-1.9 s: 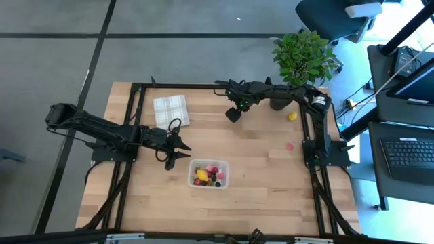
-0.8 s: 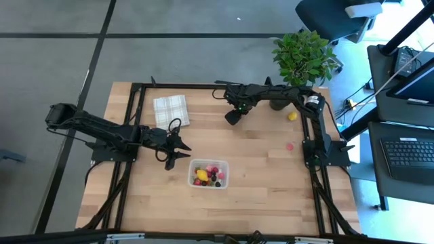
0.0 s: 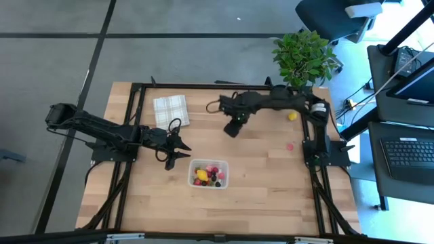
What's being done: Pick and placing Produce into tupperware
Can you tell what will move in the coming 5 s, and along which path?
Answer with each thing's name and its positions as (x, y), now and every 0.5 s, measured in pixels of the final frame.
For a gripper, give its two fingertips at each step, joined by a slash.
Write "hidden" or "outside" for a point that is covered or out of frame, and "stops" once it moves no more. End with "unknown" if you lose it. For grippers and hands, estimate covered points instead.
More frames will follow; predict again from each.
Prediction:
robot's right gripper: (237, 126)/(239, 123) (211, 166)/(212, 162) (208, 176)/(209, 172) (210, 180)/(210, 175) (210, 183)/(211, 174) (218, 175)/(219, 164) (248, 166)/(250, 155) (272, 151)/(278, 143) (285, 149)/(295, 147) (284, 144)/(294, 142) (285, 141)/(295, 138)

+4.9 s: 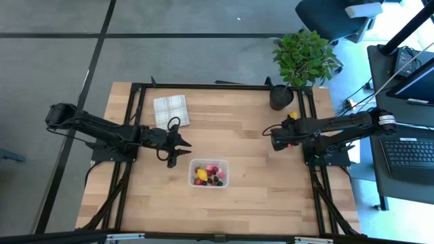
robot's right gripper: (285, 142)/(294, 139) (286, 144)/(295, 141) (285, 147)/(294, 144) (287, 147)/(291, 146) (280, 147)/(282, 146) (236, 132)/(237, 130) (213, 157)/(213, 153) (205, 176)/(205, 172) (207, 176)/(207, 172) (208, 178)/(207, 170) (207, 175)/(208, 166)

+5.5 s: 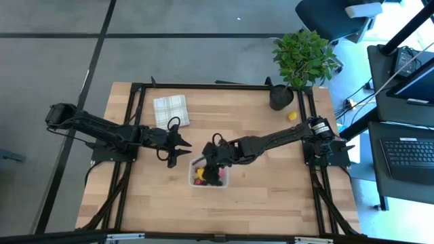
robot's right gripper: (204, 169)/(207, 161) (242, 130)/(249, 123) (231, 126)/(238, 120) (241, 125)/(248, 118) (267, 118)/(276, 111) (282, 117)/(295, 114) (281, 116)/(294, 115) (285, 113)/(298, 113) (287, 117)/(299, 119) stops

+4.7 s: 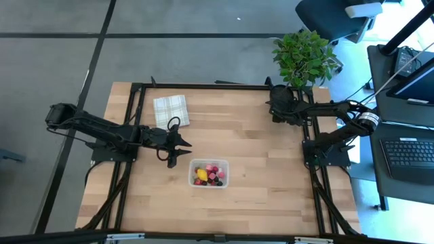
yellow lemon: hidden hidden hidden hidden hidden (222, 146) (215, 162) (208, 178) stops
robot's right gripper: (287, 117)/(299, 119) (287, 116)/(298, 117) (286, 114)/(297, 116) (289, 115)/(297, 116) (275, 123)/(282, 122) (226, 137)/(228, 131) (208, 178)/(208, 168) (206, 181)/(206, 172) (209, 182)/(209, 172) (208, 182)/(208, 170) (210, 165)/(210, 151)

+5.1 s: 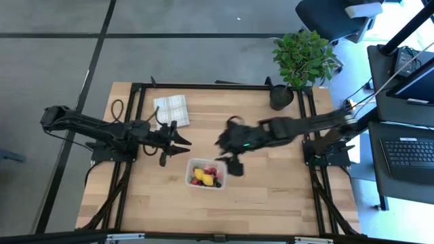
robot's left gripper: (192, 145)/(191, 150) (186, 136)/(185, 142) (187, 133)/(186, 139) (181, 120)/(182, 122) (176, 119)/(176, 120) (172, 122)/(172, 122) stops
robot's right gripper: (214, 161)/(214, 147) (247, 143)/(248, 130) (255, 130)/(259, 118) (266, 119)/(268, 115) (275, 120)/(276, 118) stops

